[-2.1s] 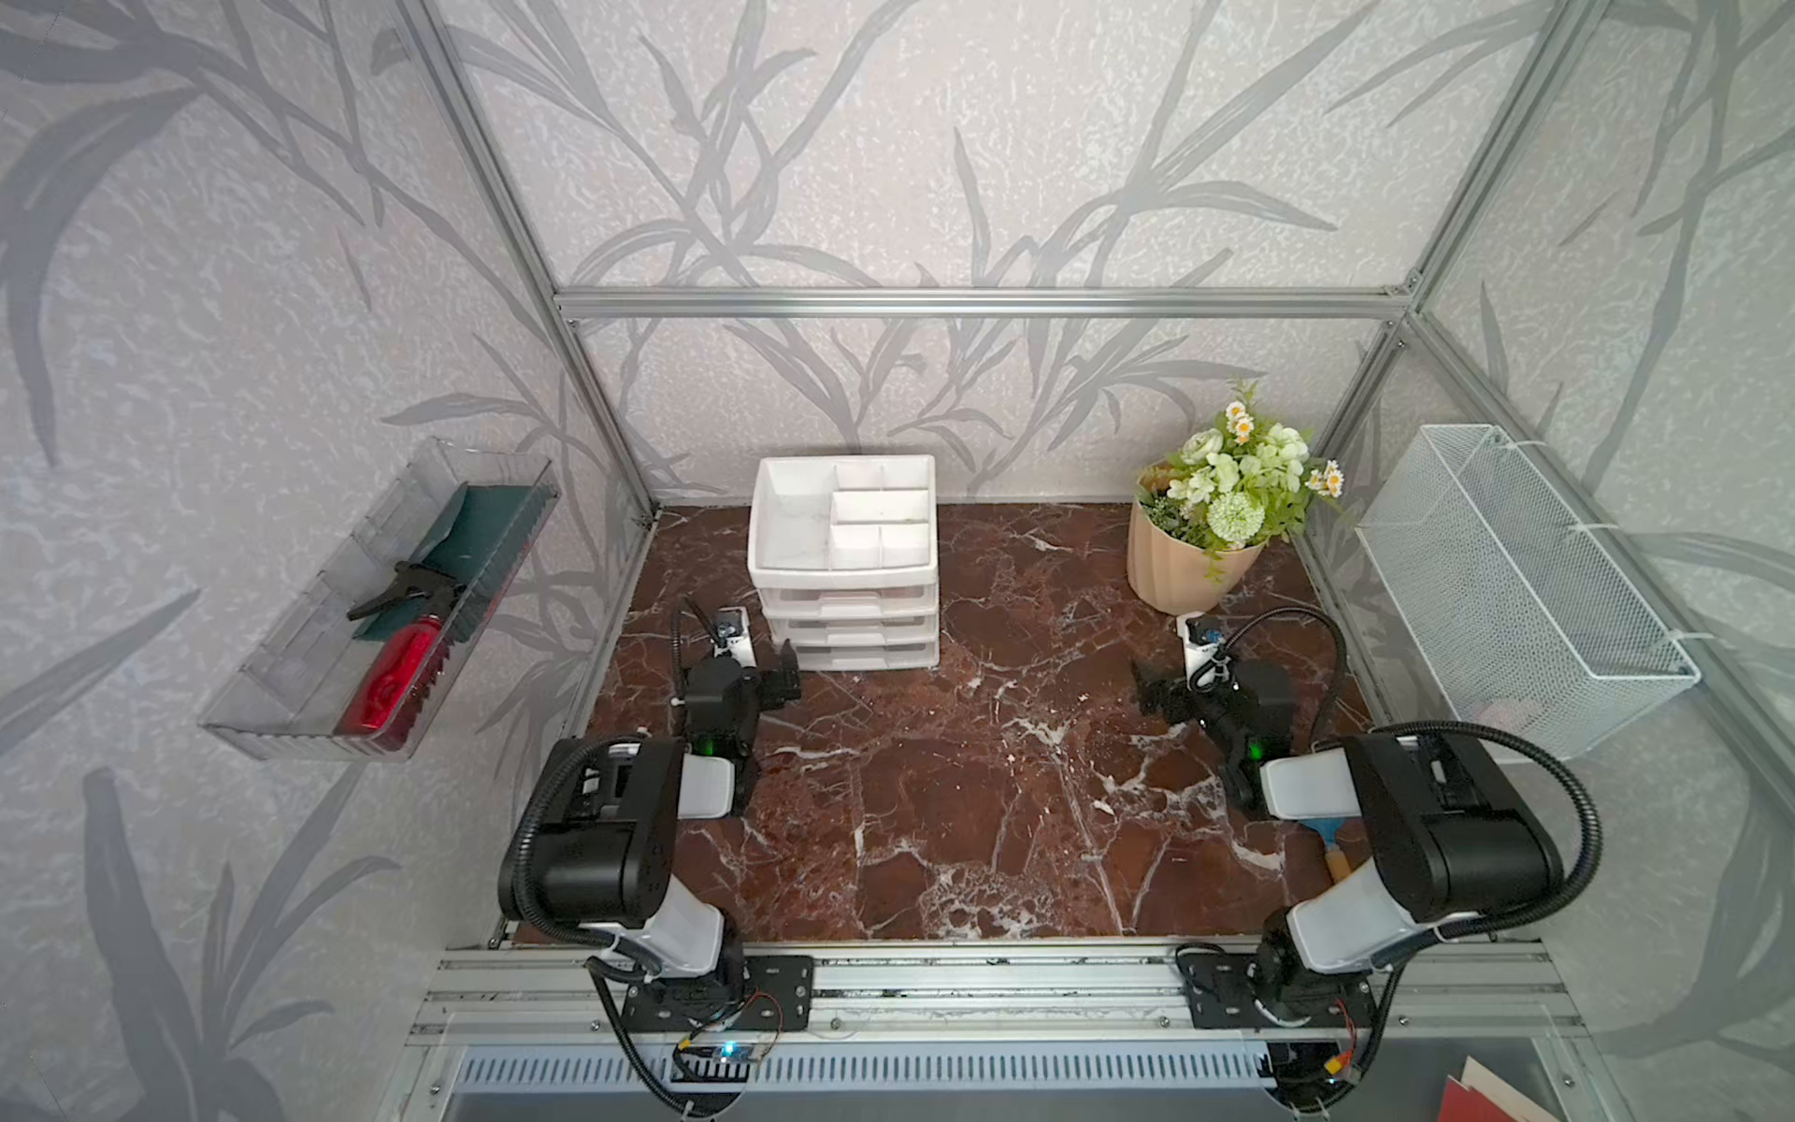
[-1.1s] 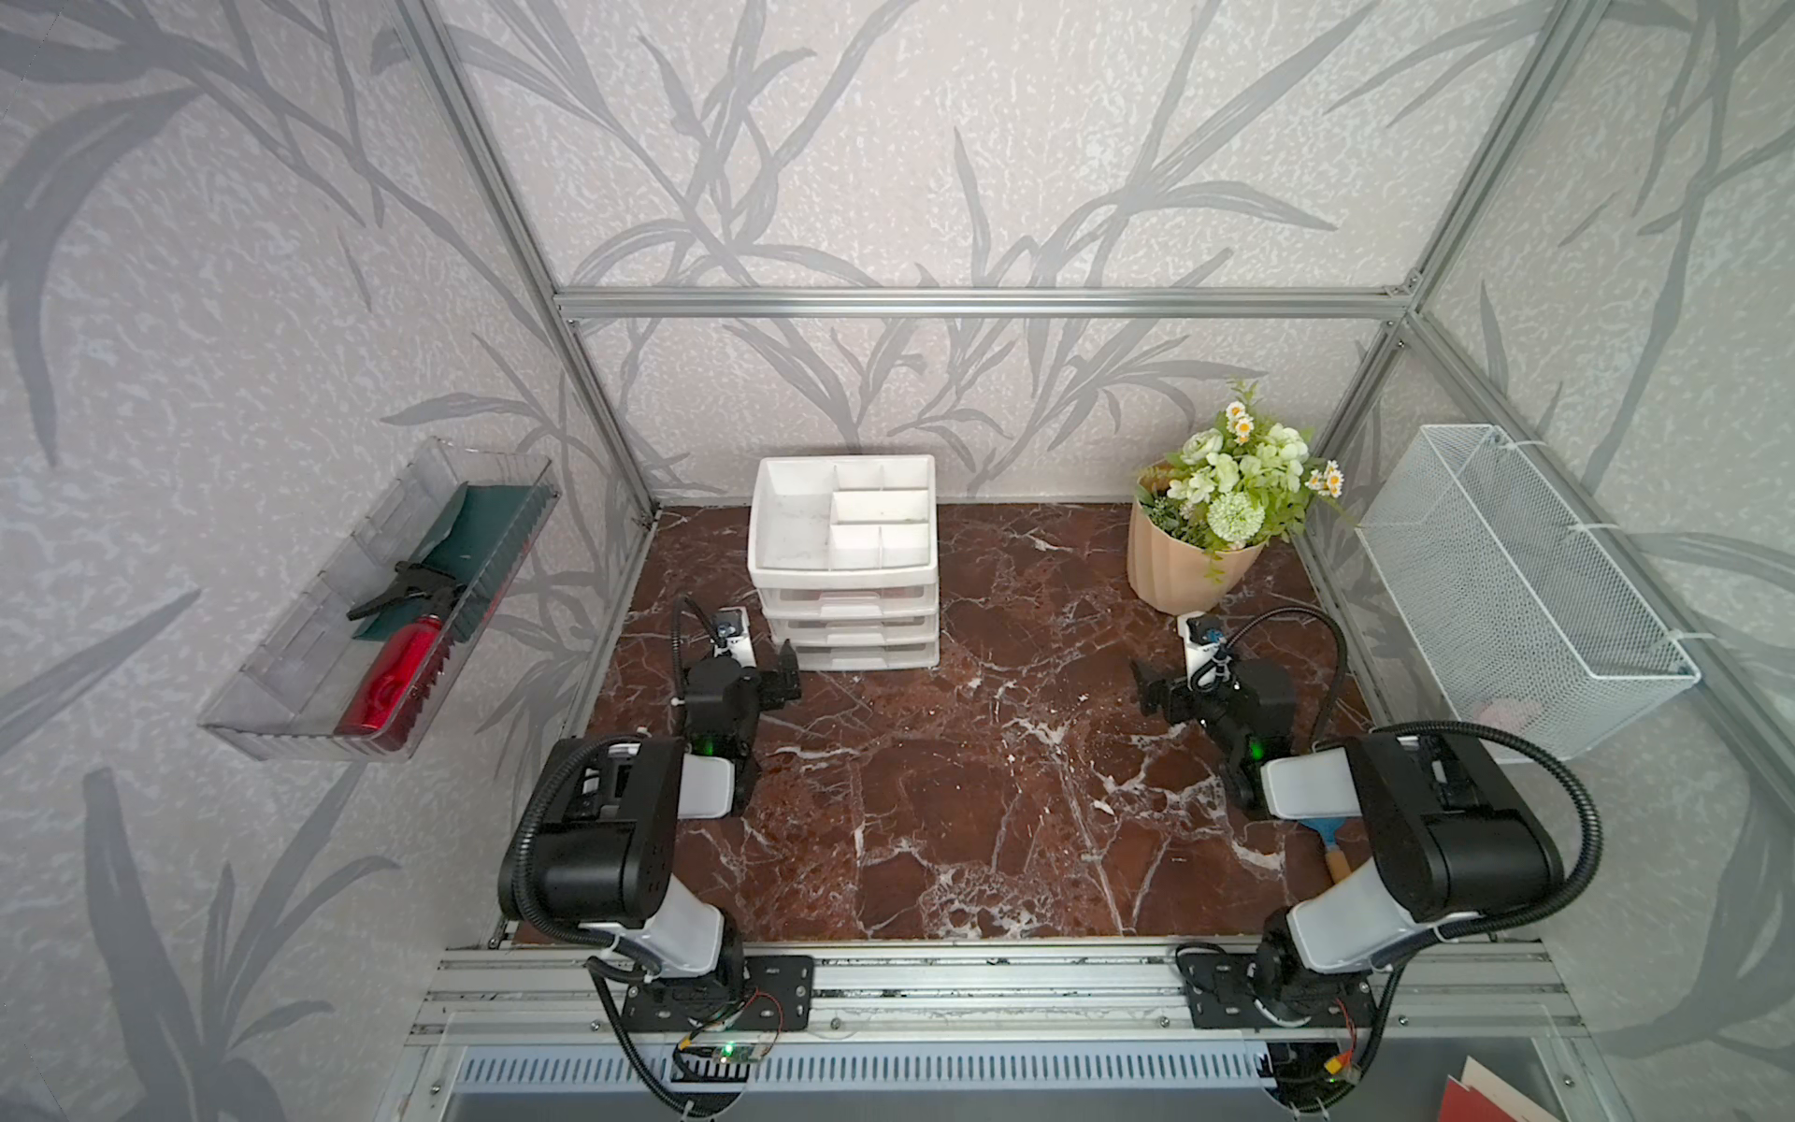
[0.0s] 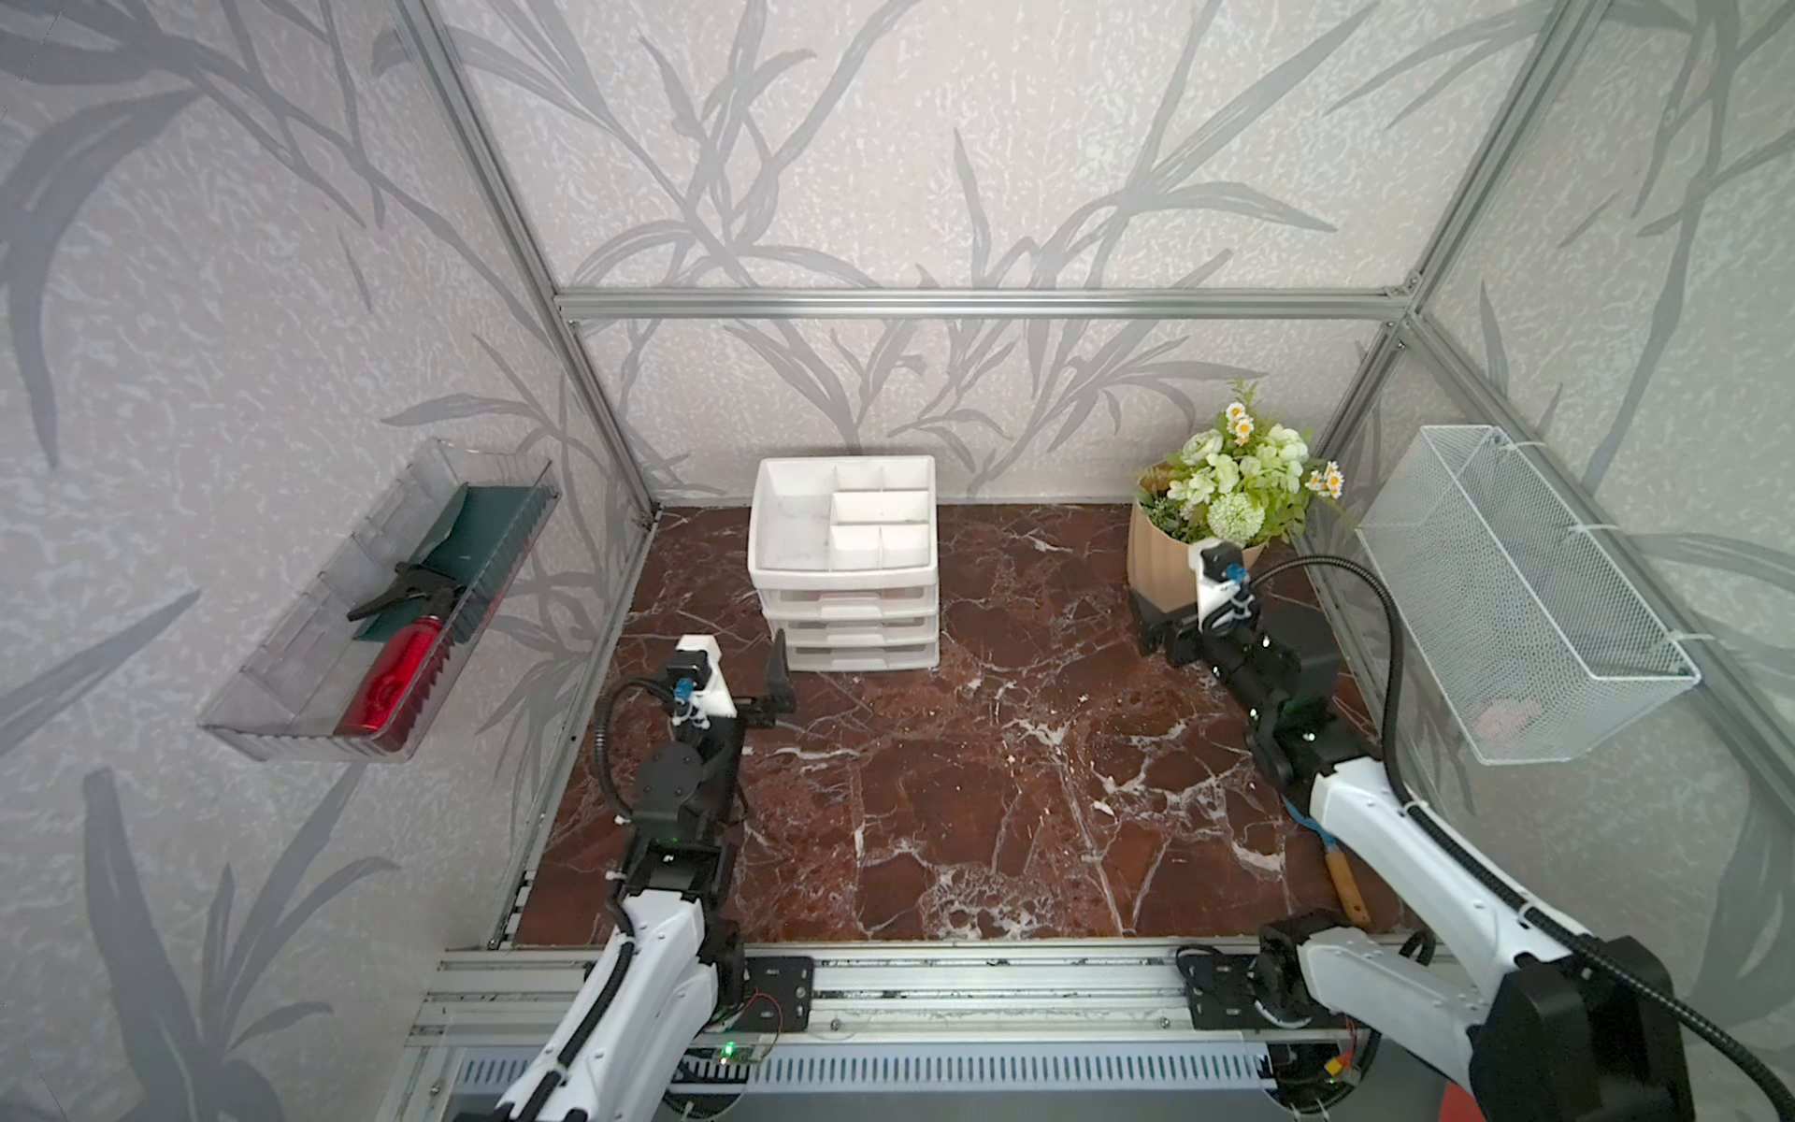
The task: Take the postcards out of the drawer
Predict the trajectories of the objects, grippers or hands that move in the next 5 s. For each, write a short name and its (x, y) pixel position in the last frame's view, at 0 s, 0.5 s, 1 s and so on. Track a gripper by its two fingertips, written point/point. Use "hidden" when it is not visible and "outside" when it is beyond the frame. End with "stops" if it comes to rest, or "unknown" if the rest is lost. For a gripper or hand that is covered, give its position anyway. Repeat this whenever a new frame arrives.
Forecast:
white plastic drawer organizer: (847, 561) (847, 561) (847, 561) (847, 561) (847, 561) (844, 566) (838, 578) (823, 621) (814, 638) (805, 656) (802, 666)
clear plastic drawer: (847, 558) (847, 558) (847, 558) (847, 558) (847, 558) (845, 564) (840, 575) (823, 615) (814, 633) (805, 650) (802, 660)
left gripper: (710, 634)/(780, 631) (673, 480)/(739, 472) (757, 491)/(794, 491) (758, 514)/(786, 516) (759, 528)/(781, 528) (758, 537)/(781, 536) (755, 547)/(782, 544) (762, 549)/(781, 547) (755, 561)/(773, 562) (748, 573)/(765, 576) (743, 584)/(760, 589)
right gripper: (1127, 592)/(1175, 572) (1022, 561)/(1054, 538) (951, 555)/(965, 533) (915, 556)/(935, 539) (912, 549)/(930, 539) (912, 545)/(927, 536) (911, 542)/(924, 534) (898, 554)/(908, 545) (884, 558)/(893, 549) (870, 563)/(877, 553) (867, 564)/(873, 552)

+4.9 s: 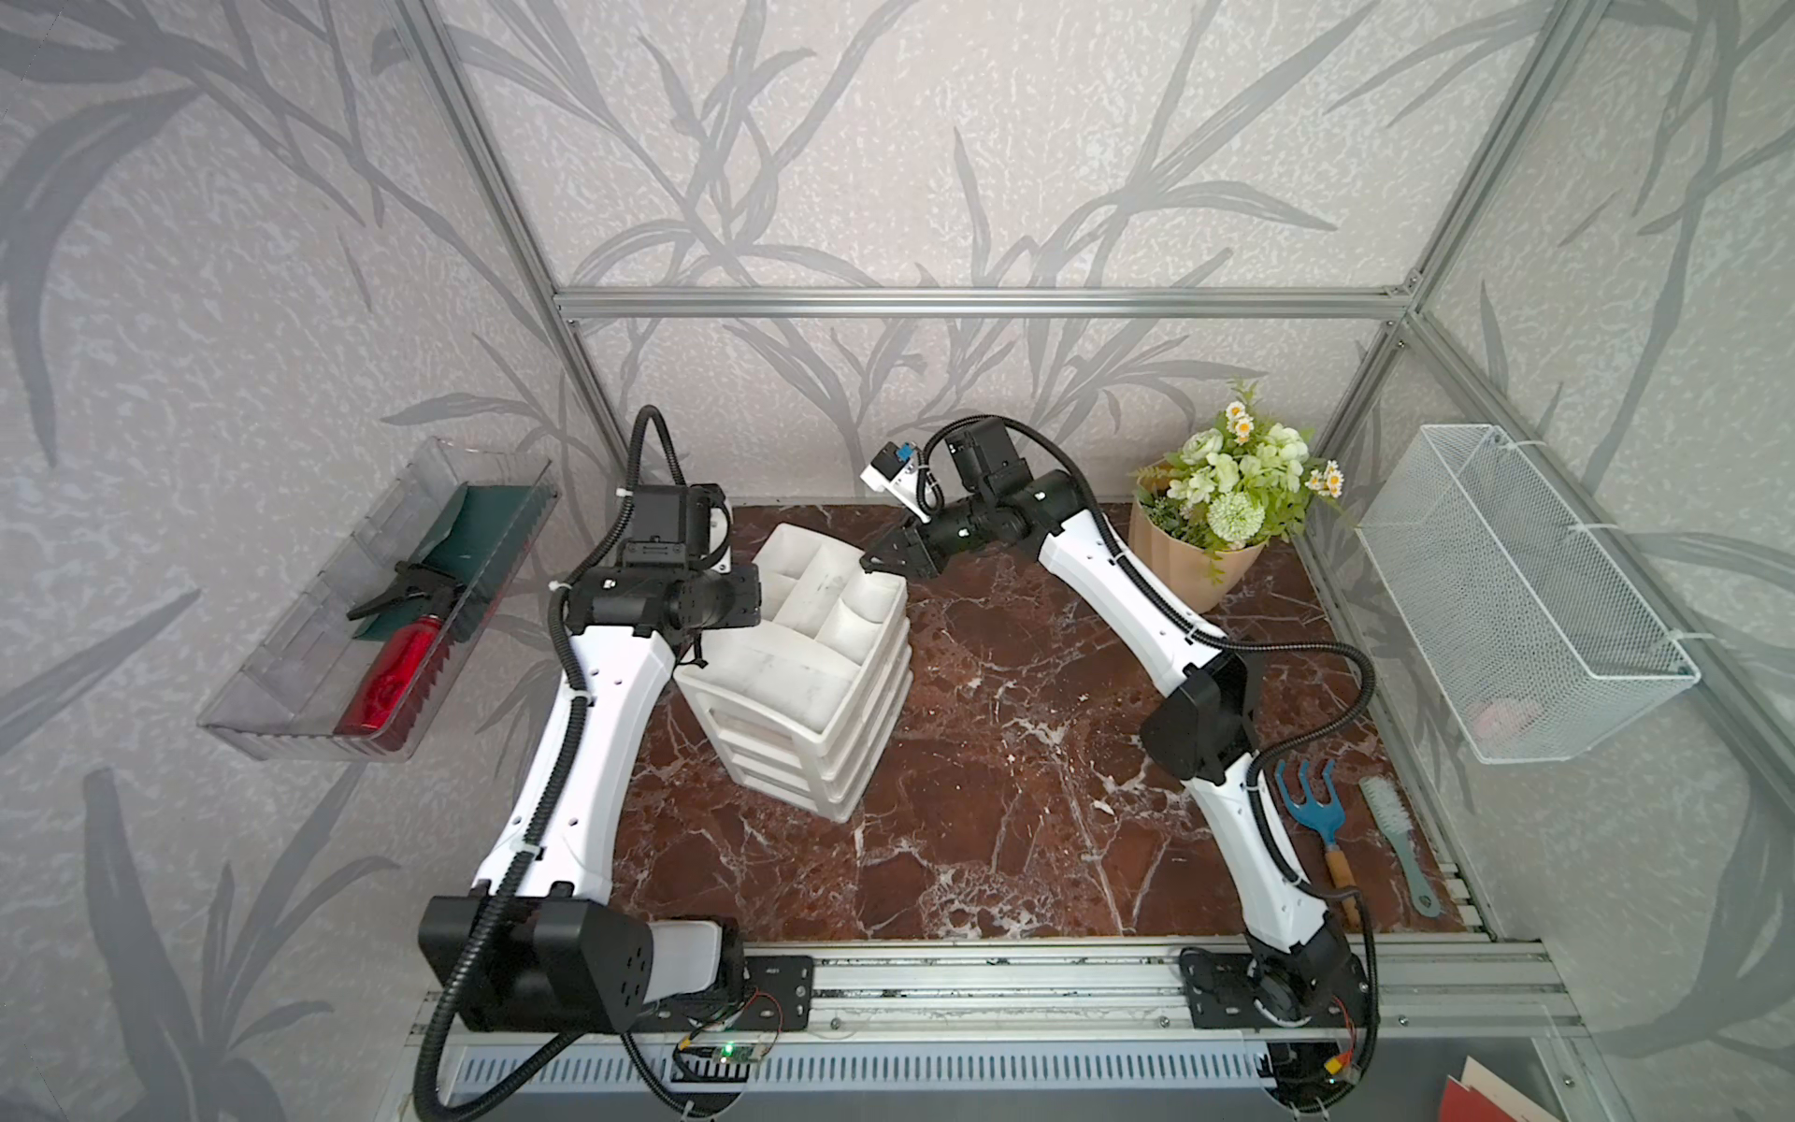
white plastic drawer organizer: (799, 668) (809, 659) (814, 648) (816, 636) stops
clear plastic drawer: (799, 662) (812, 651) (817, 640) (819, 627) stops
right gripper: (861, 567)/(867, 555) (898, 565)/(904, 552) (941, 595)/(947, 585) (932, 599)/(937, 591) (910, 607)/(916, 598) (902, 611)/(908, 601) (895, 615)/(901, 605) (885, 612)/(890, 604) (876, 608)/(879, 599) stops

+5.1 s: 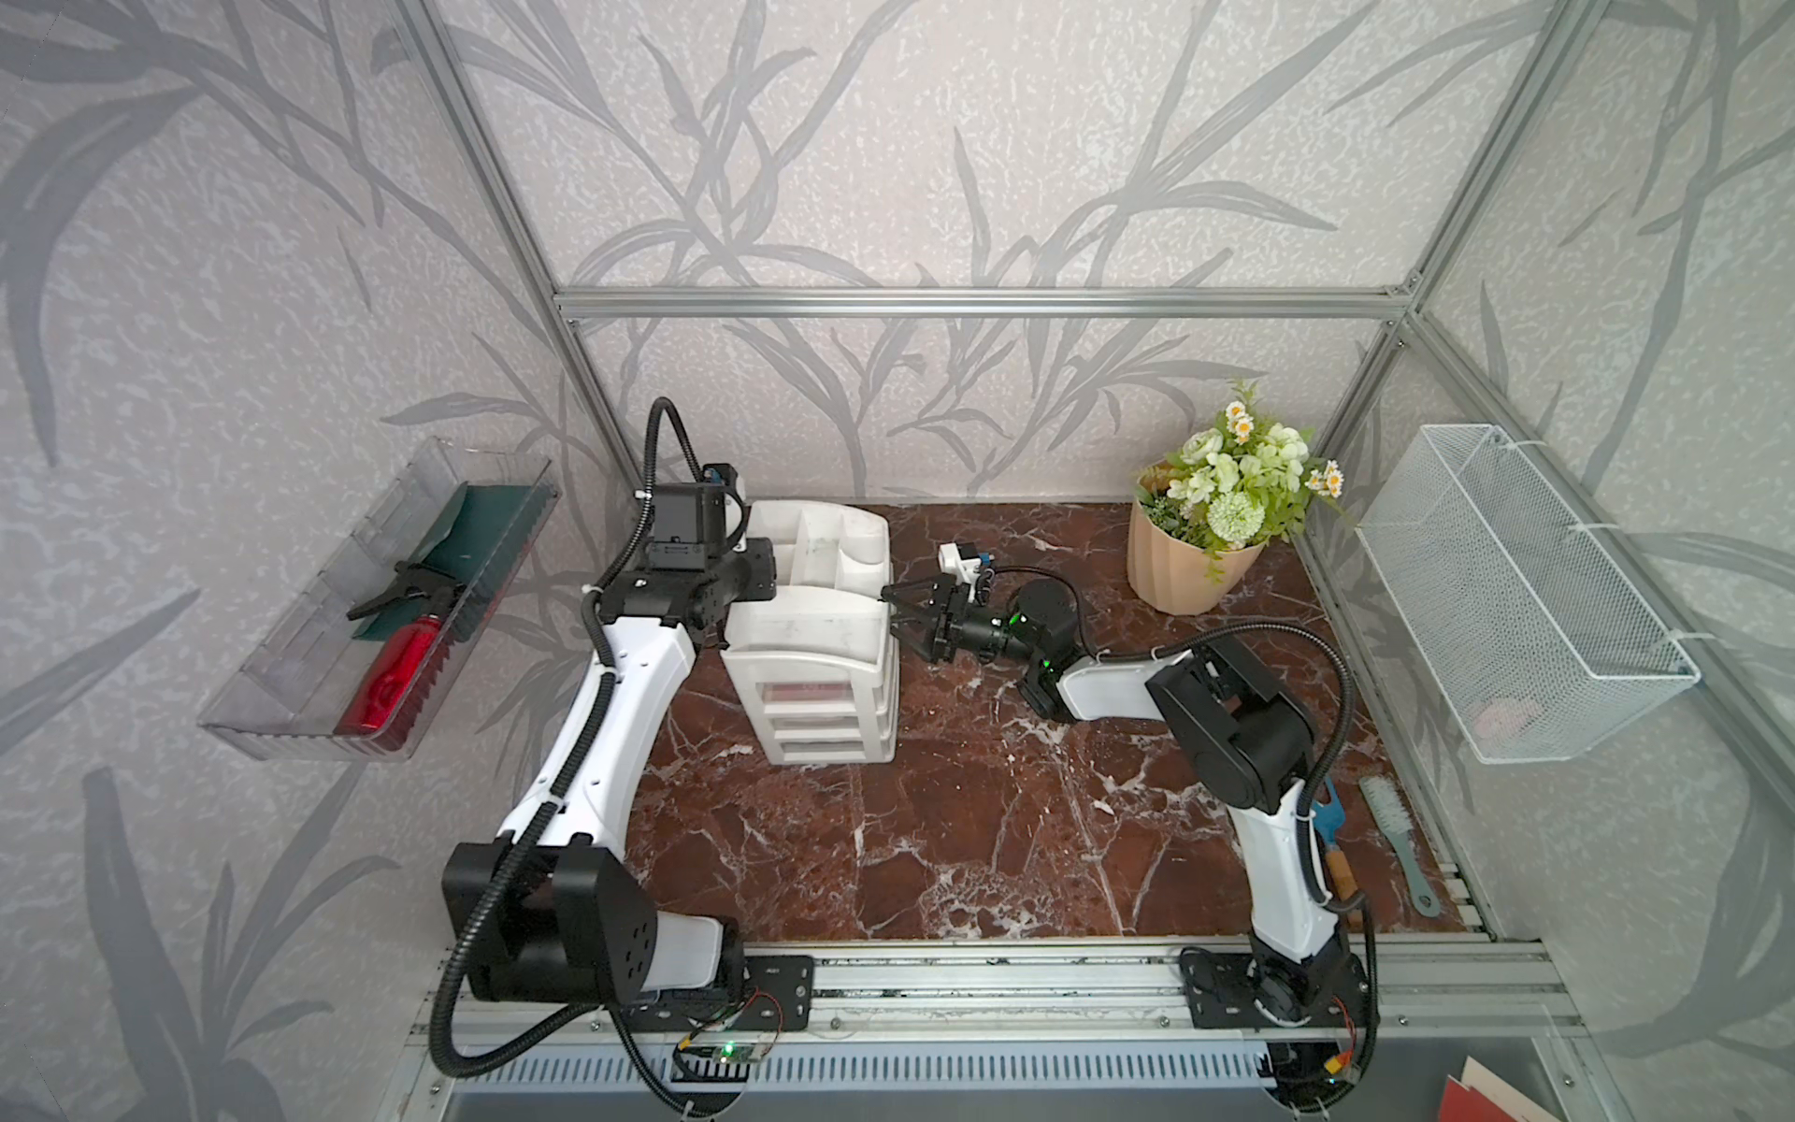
clear plastic drawer: (819, 623) (819, 623) (833, 622) (847, 621) (862, 619) (881, 617) (909, 614) (920, 614) stops
red postcard: hidden hidden hidden hidden (787, 678) (796, 676) (811, 673) stops
right gripper: (881, 597)/(883, 589) (883, 597)/(886, 589) (899, 595)/(901, 587) (913, 593)/(916, 585) (929, 591)/(932, 583) (948, 589)/(951, 581) (976, 586)/(979, 578) (988, 584)/(990, 575) (999, 583)/(1001, 568) (1001, 572)/(1006, 558) (971, 575)/(977, 559)

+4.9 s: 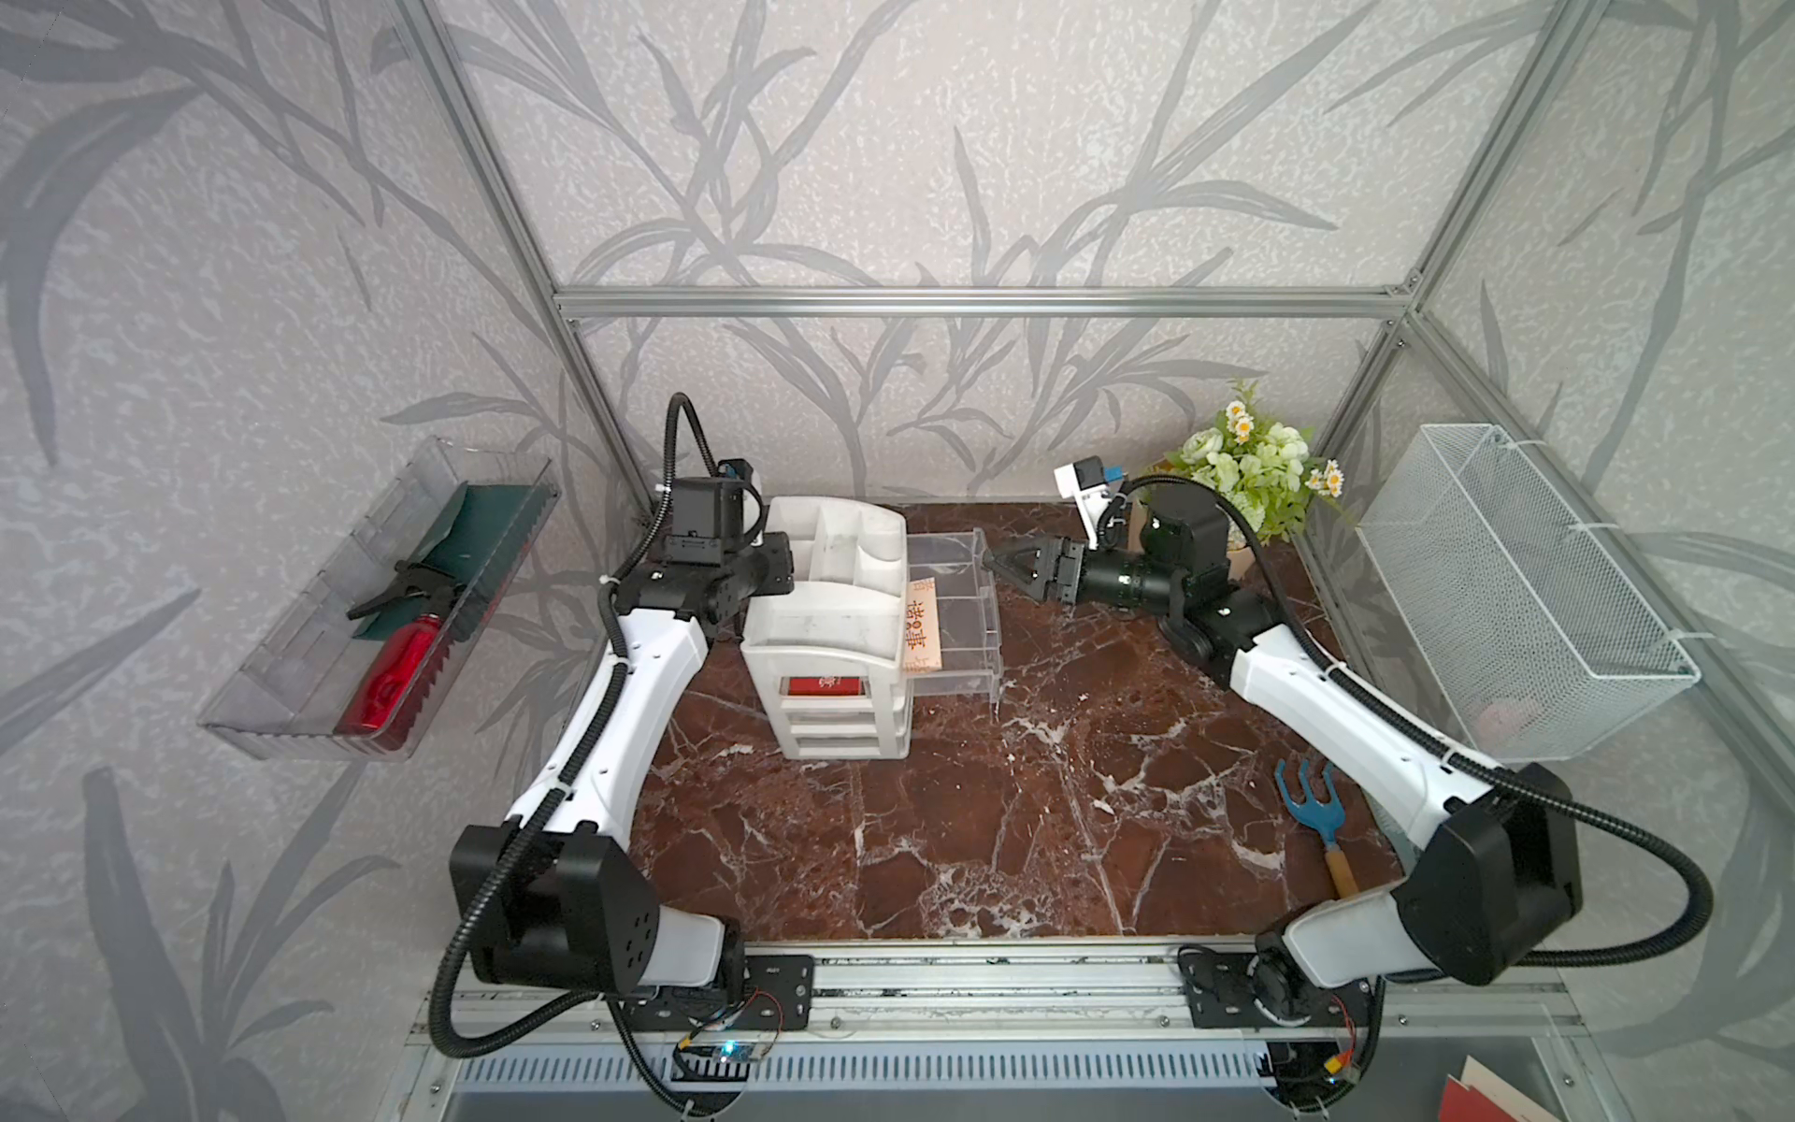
right gripper: (982, 567)/(987, 550) (928, 609)/(937, 595) (928, 634)/(934, 617) (924, 631)/(928, 612) (919, 628)/(923, 608) (914, 626)/(917, 603) stops

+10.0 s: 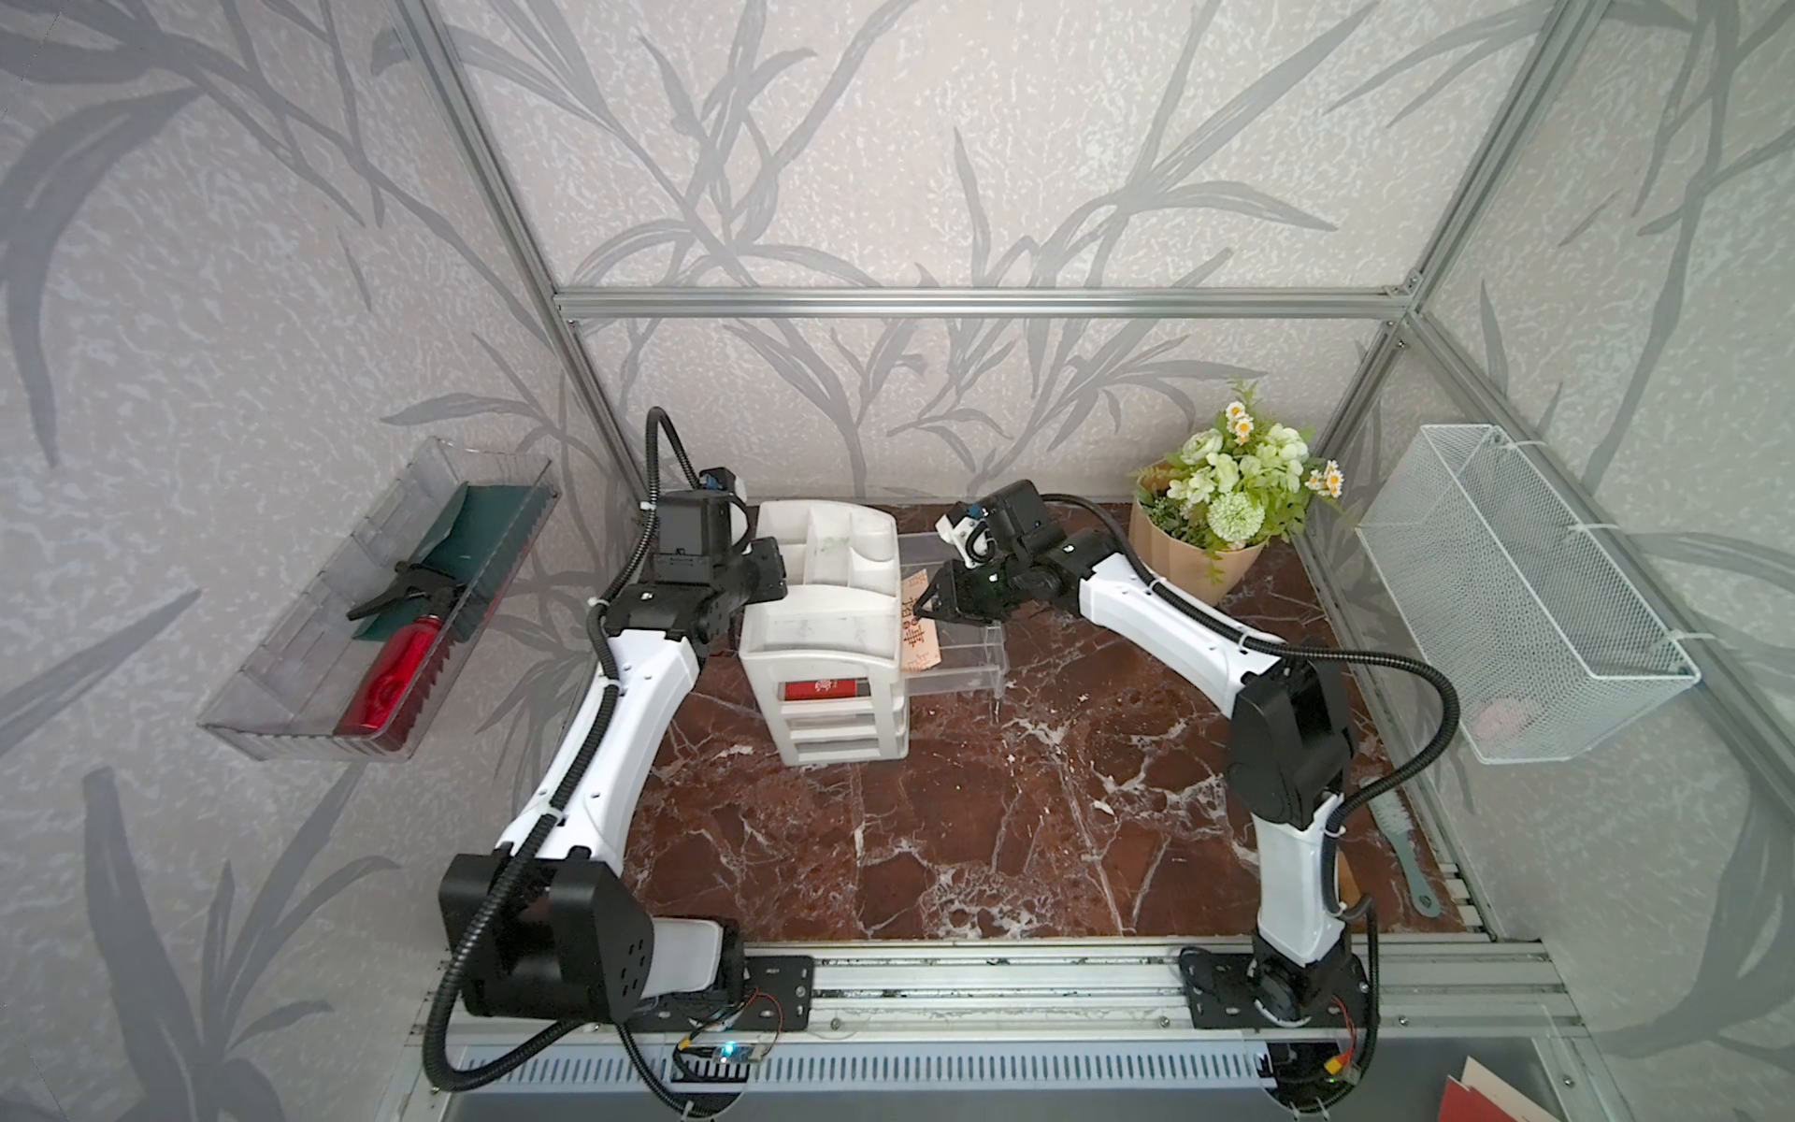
beige postcard with red writing: (909, 623) (906, 620) (905, 612) (926, 582) (958, 592) (992, 608) (997, 643) (992, 664) (985, 655) (975, 634) (968, 617)
left gripper: (760, 558)/(777, 561) (760, 558)/(777, 561) (760, 558)/(777, 561) (755, 551)/(777, 554) (807, 558)/(826, 566) (868, 568)/(883, 580) (920, 594)/(934, 610) (950, 618)/(964, 633) (954, 618)/(966, 630) (951, 605)/(959, 613) (948, 595)/(954, 600)
right gripper: (914, 611)/(917, 603) (909, 617)/(912, 608) (913, 612)/(916, 604) (939, 582)/(942, 576) (973, 593)/(976, 588) (1008, 611)/(1011, 605) (1010, 640)/(1013, 635) (1002, 659)/(1005, 651) (1002, 649)/(1005, 639) (1008, 626)/(1013, 614) (1013, 609)/(1018, 595)

